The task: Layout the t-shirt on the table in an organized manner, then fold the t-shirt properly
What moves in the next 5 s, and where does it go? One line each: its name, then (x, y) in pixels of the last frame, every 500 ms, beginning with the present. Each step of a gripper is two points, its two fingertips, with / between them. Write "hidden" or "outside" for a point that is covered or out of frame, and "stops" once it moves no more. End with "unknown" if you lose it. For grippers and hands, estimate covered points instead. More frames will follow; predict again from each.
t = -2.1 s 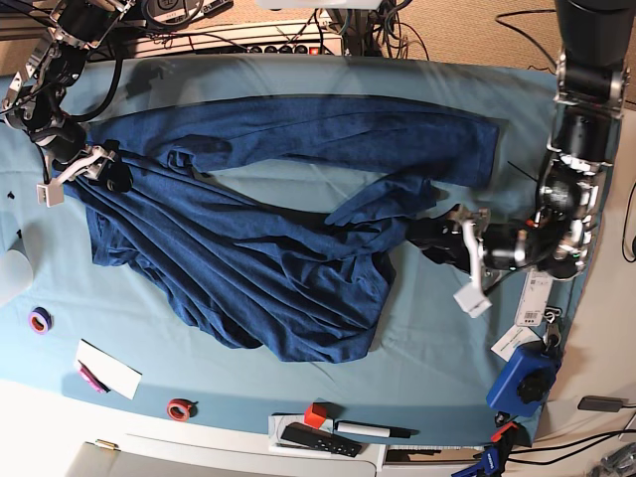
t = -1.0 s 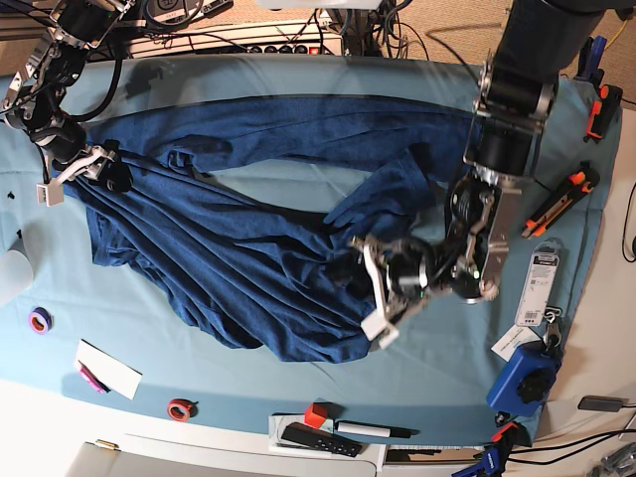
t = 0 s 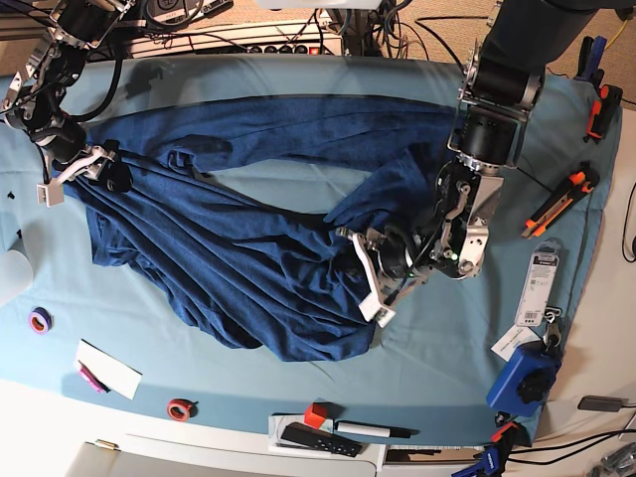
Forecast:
blue long-sleeve t-shirt: (278, 219) (277, 218) (276, 217) (278, 217) (286, 219) (286, 218) (285, 217) (277, 214) (264, 204) (258, 198) (259, 199)
robot's left gripper: (345, 273)/(342, 271) (340, 377)/(338, 376) (334, 449)/(332, 447) (315, 366)/(313, 364) (373, 352)/(372, 351) (421, 277)/(420, 276) (421, 273)/(420, 272) (308, 304)/(308, 303) (167, 264)/(166, 262) (195, 266)/(186, 241) (367, 278)/(355, 259)

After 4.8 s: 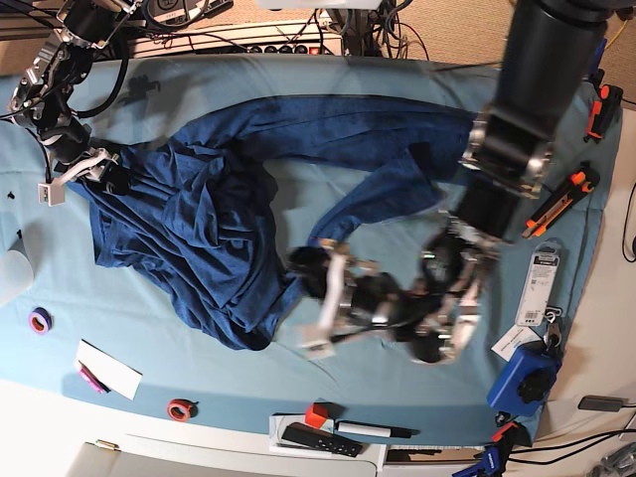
blue long-sleeve t-shirt: (259, 199) (259, 199) (259, 199) (250, 205) (250, 207) (253, 210) stops
robot's left gripper: (296, 285)/(285, 265) (408, 225)/(397, 209) (393, 203)/(392, 202) (340, 333)/(339, 331) outside (416, 469)/(390, 452) (391, 408)/(368, 388) (317, 340)/(297, 316) (302, 329)/(292, 301) (304, 335)/(295, 307) (311, 323)/(311, 321)

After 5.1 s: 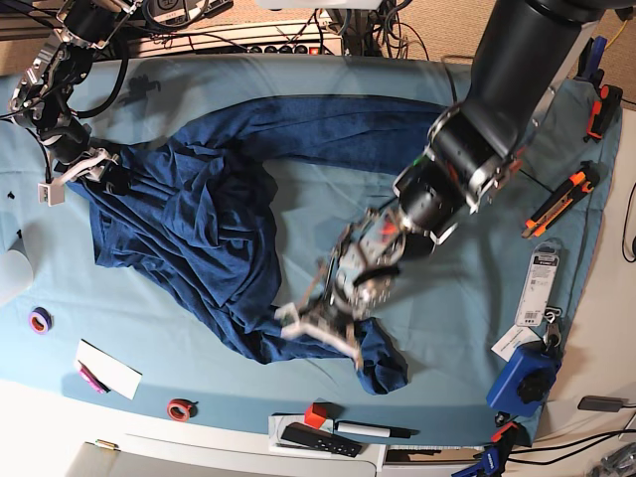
robot's left gripper: (317, 338)/(317, 337) (272, 406)/(271, 404) (292, 361)/(280, 347) (265, 288)/(253, 281) (236, 262)/(229, 249) (265, 225)/(255, 207) (235, 178)/(222, 151) (227, 191)/(211, 163) (236, 204)/(217, 177) (239, 198)/(227, 183) (238, 217)/(237, 216)

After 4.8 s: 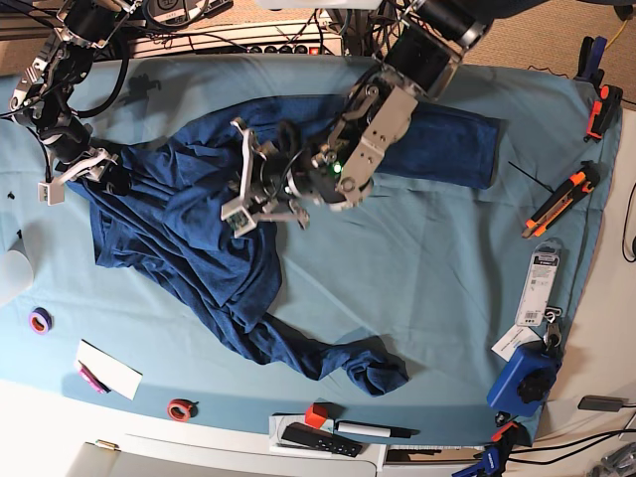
blue long-sleeve t-shirt: (255, 214) (258, 215) (277, 234) (276, 230) stops
robot's left gripper: (231, 187)/(230, 186) (275, 266)/(274, 264) (412, 379)/(411, 378) (442, 357)/(415, 336) (436, 247)/(412, 233) (412, 266)/(387, 255) (398, 265)/(396, 264) (452, 268)/(450, 267) (473, 277)/(451, 263) (445, 330)/(422, 320) (410, 323)/(408, 322)

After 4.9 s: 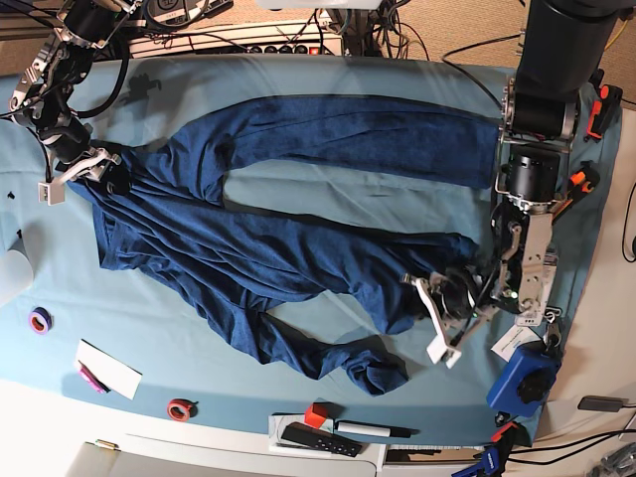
blue long-sleeve t-shirt: (279, 226) (280, 226) (280, 227) (280, 227) (280, 227) (284, 224) (289, 221) (294, 219) stops
robot's left gripper: (410, 314)/(408, 314) (424, 348)/(422, 347) (442, 347)/(431, 340) (439, 325)/(419, 315) (410, 318)/(409, 318) (392, 331)/(391, 331) (454, 284)/(453, 284) (465, 223)/(465, 223) (489, 212)/(485, 209) (484, 286)/(468, 276) (420, 307)/(403, 296)

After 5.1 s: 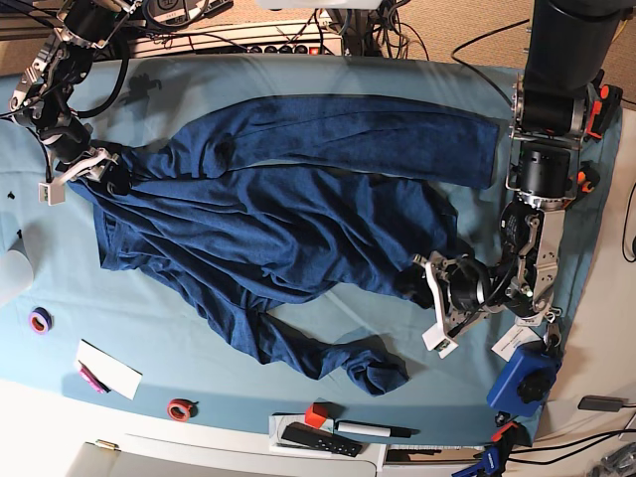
blue long-sleeve t-shirt: (291, 216) (291, 216) (283, 211) (280, 208) (280, 208) (280, 208) (280, 208) (280, 208) (279, 216) (277, 228) (274, 231)
robot's left gripper: (417, 302)/(400, 290) (409, 289)/(408, 288) (373, 267)/(373, 266) (386, 196)/(385, 195) (379, 215)/(372, 205) (415, 269)/(402, 255) (426, 287)/(411, 275) (403, 246)/(395, 239) (395, 309)/(394, 307) (412, 387)/(410, 385) (451, 402)/(422, 384)

